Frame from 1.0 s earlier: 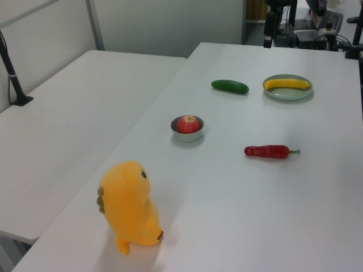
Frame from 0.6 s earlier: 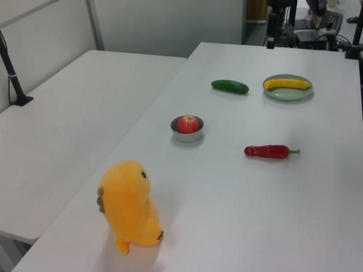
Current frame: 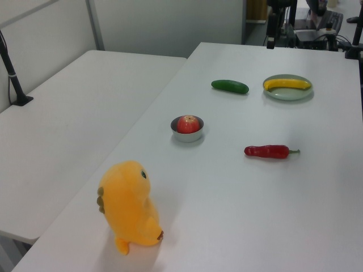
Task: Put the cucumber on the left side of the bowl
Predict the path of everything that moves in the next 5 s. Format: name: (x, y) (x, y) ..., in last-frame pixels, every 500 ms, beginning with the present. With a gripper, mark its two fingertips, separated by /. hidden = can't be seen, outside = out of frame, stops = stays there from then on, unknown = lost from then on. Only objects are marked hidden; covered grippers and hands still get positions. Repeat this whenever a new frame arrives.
green cucumber: (230, 87) (230, 87) (230, 87) (230, 87) (230, 87) (230, 87) (230, 87) (230, 87) (227, 86) (223, 74) (220, 67)
gripper: (276, 40)/(270, 49) (276, 41)/(271, 50) (279, 50)/(274, 59) (271, 61)/(269, 71) (250, 63)/(244, 73) (243, 69)/(235, 80) (239, 79)/(231, 90) (237, 84)/(231, 93) (236, 86)/(232, 92) (230, 73)/(226, 79) (228, 63)/(224, 68)

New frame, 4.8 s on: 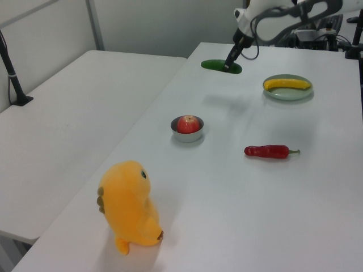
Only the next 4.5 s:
green cucumber: (221, 66) (218, 68) (205, 98) (194, 124) (190, 141) (190, 146) stops
gripper: (229, 66)/(225, 71) (225, 67)/(220, 72) (213, 96)/(208, 102) (202, 124)/(197, 131) (198, 138)/(194, 146) (199, 144)/(195, 152) (201, 139)/(194, 154) (201, 138)/(194, 154) (218, 107)/(209, 123) (255, 63)/(242, 75)

